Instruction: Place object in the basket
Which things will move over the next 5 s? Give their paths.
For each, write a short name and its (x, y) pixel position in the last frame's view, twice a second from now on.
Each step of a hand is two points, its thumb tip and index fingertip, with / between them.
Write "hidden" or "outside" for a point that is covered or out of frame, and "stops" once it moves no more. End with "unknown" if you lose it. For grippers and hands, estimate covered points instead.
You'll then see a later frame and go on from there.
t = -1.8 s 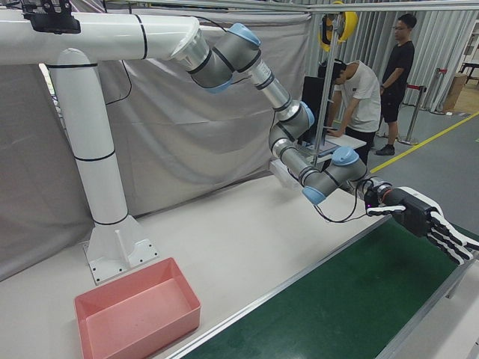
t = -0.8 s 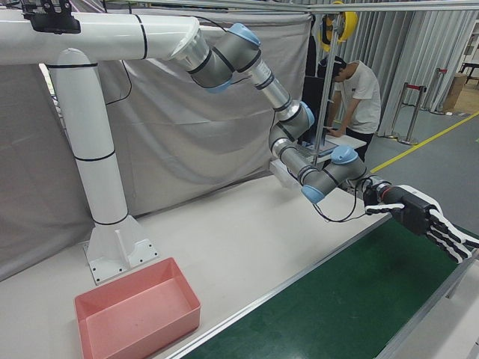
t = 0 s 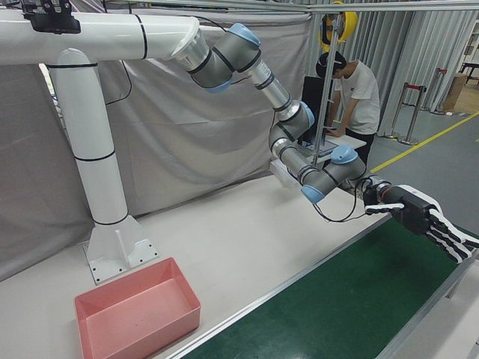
five-fingered robot hand: (366, 209)/(478, 245) (365, 207)/(478, 243) (364, 206)/(478, 242) (363, 207)/(477, 244) (362, 210)/(476, 249) (362, 212)/(475, 253) (361, 213)/(476, 254) (360, 214)/(476, 256) (353, 225)/(468, 274) (347, 234)/(460, 290) (346, 235)/(459, 292)

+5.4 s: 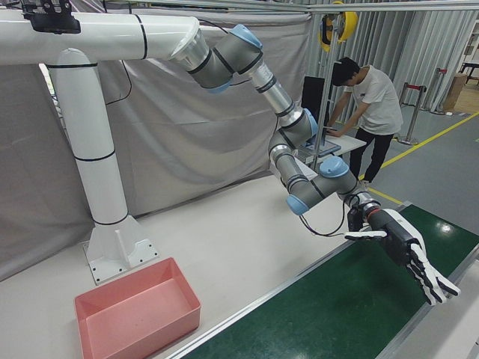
clear bottle with yellow cap: hidden hidden hidden hidden (210, 355) (218, 352) (229, 349) (243, 344) (257, 339) (271, 333) (268, 331)
five-fingered robot hand: (346, 236)/(458, 293) (345, 236)/(459, 294) (345, 236)/(460, 295) (330, 245)/(442, 313) (312, 255)/(421, 335) (297, 265)/(397, 348) (283, 275)/(373, 357) (269, 282)/(351, 358) (256, 288)/(329, 358) (243, 293)/(308, 358) (240, 300)/(288, 355)

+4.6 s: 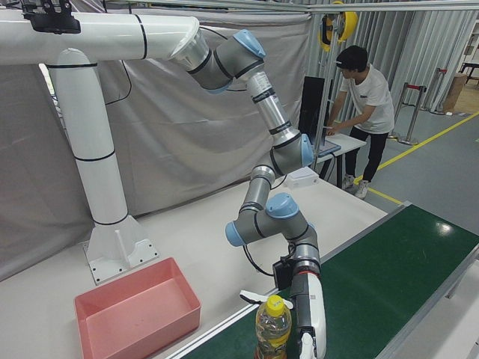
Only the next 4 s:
clear bottle with yellow cap: (272, 333) (268, 330) (263, 328) (252, 324) (196, 309) (153, 293) (128, 273) (123, 260) (155, 285)
five-fingered robot hand: (241, 294)/(305, 358) (240, 301)/(285, 354) (239, 308)/(265, 350) (233, 312)/(240, 344) (187, 292)/(179, 327) (153, 273)/(134, 308) (135, 256)/(108, 286) (127, 243)/(97, 272) (132, 226)/(90, 283)

